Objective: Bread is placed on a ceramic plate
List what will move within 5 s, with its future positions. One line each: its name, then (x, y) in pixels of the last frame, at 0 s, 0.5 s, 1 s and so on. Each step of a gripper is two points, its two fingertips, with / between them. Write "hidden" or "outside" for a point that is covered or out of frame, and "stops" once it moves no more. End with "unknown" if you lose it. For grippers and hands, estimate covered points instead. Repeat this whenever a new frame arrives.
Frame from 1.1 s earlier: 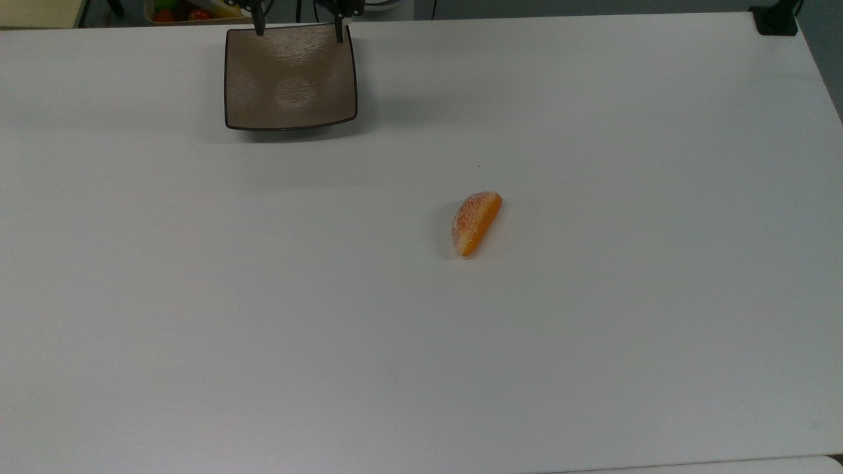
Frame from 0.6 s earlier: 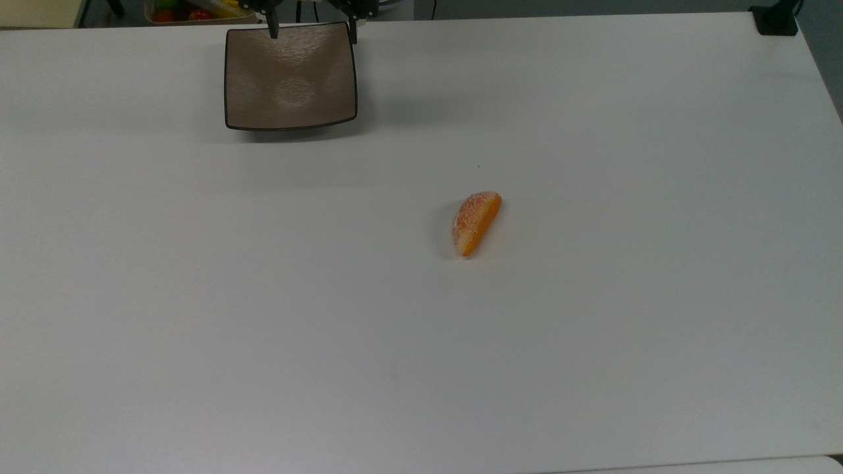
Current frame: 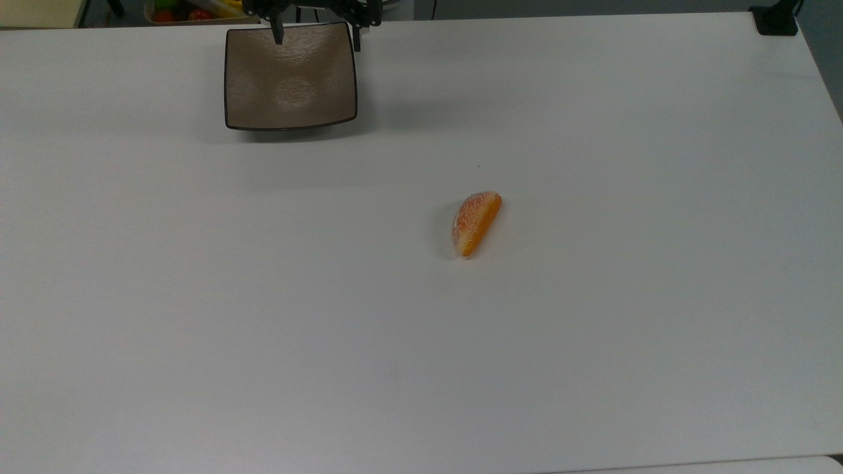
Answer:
orange bread piece: (477, 224) (477, 224) (477, 224) (477, 224) (477, 224) (477, 224) (474, 223) (463, 187) (400, 102) (313, 43) (289, 43)
gripper: (284, 39)/(354, 45) (332, 103)/(397, 119) (401, 165)/(460, 183) (435, 196)/(491, 213) (439, 204)/(493, 222) (452, 218)/(493, 232) (461, 225)/(484, 233) (454, 194)/(479, 200) (384, 96)/(411, 100) (292, 36)/(320, 37) (277, 45)/(303, 45)

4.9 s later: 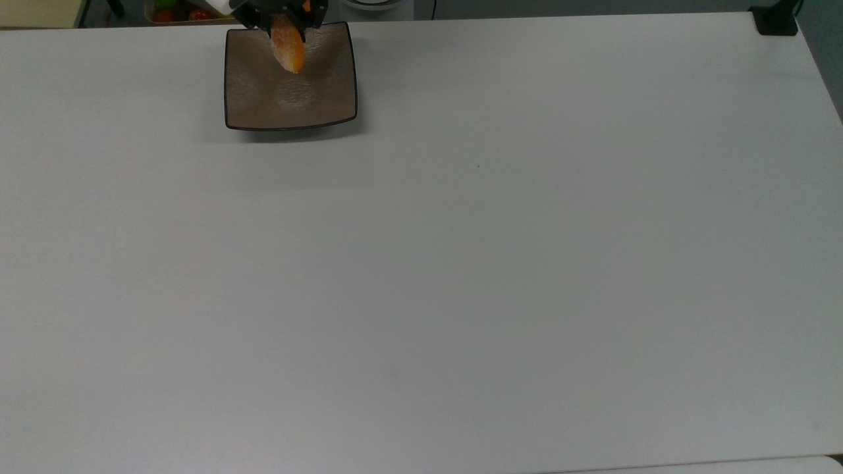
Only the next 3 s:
orange bread piece: (288, 37) (294, 81) (290, 72) (277, 71) stops
gripper: (277, 39)/(303, 39) (268, 76)/(311, 77) (259, 75)/(314, 77) (252, 73)/(312, 79) (282, 43)/(350, 46) (320, 43)/(390, 46) (320, 45)/(390, 48)

